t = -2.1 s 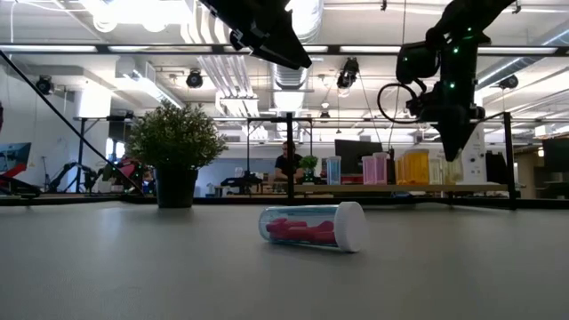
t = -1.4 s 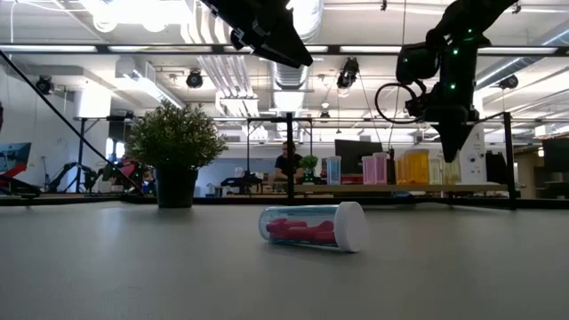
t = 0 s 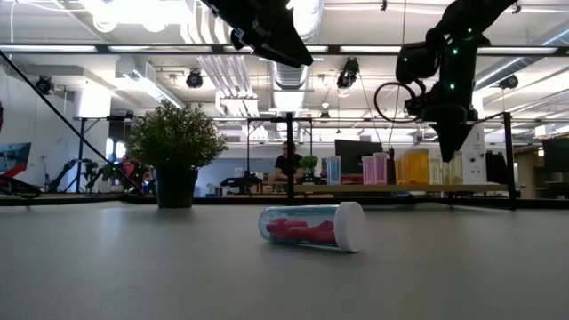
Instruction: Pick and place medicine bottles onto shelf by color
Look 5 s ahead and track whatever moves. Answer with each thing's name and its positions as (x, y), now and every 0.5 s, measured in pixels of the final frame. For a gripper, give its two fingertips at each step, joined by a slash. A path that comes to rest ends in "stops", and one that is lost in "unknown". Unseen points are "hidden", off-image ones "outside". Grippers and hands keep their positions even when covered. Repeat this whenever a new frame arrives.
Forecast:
blue bottle with red pills: (312, 227) (312, 227) (312, 227) (312, 227) (312, 227) (312, 227) (319, 216) hidden hidden hidden hidden
robot's left gripper: (298, 63)/(308, 61) (300, 64)/(309, 60) (302, 74)/(304, 62) (278, 122)/(261, 113) (312, 182)/(290, 190) (294, 225)/(273, 246) (287, 233)/(279, 240) (322, 83)/(326, 77) outside outside outside
robot's right gripper: (446, 162)/(451, 160) (416, 112)/(425, 113) (393, 62)/(401, 71) outside/(412, 5) outside outside outside outside outside outside outside

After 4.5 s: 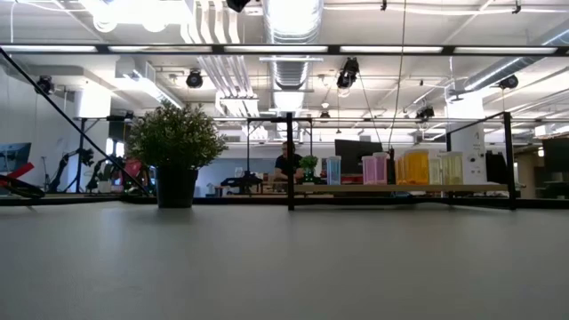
blue bottle with red pills: hidden hidden hidden hidden hidden (352, 145) (351, 153) (350, 161) (347, 165) stops
robot's left gripper: outside outside outside (313, 3)/outside (273, 14)/(285, 8) outside stops
robot's right gripper: outside outside outside outside/(346, 6) (347, 93)/(354, 96) (347, 146)/(355, 145) (348, 153)/(354, 152) (345, 155)/(349, 153) (344, 163)/(348, 160) stops

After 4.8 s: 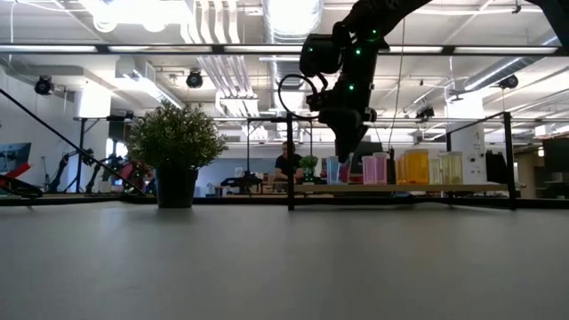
robot's left gripper: outside outside outside outside outside outside outside (145, 16)/outside (140, 30)/(130, 8) (147, 43)/(139, 23) (154, 57)/(147, 39)
robot's right gripper: (342, 162)/(346, 160) (341, 162)/(345, 160) (340, 157)/(344, 155) (329, 135)/(334, 133) (329, 85)/(334, 86) (353, 37)/(357, 45) (382, 25)/(382, 39) (403, 41)/(401, 55) (416, 63)/(413, 78) stops

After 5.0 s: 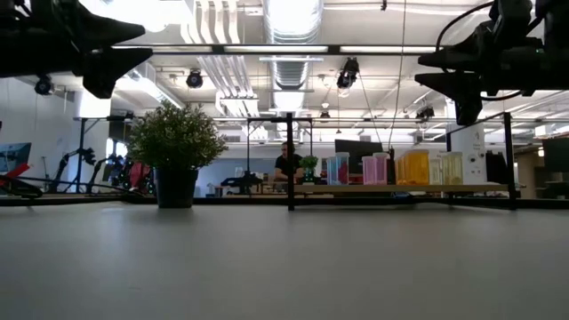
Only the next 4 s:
robot's left gripper: (154, 57)/(147, 39) (158, 68)/(151, 53) (160, 76)/(154, 62) (161, 81)/(155, 67) stops

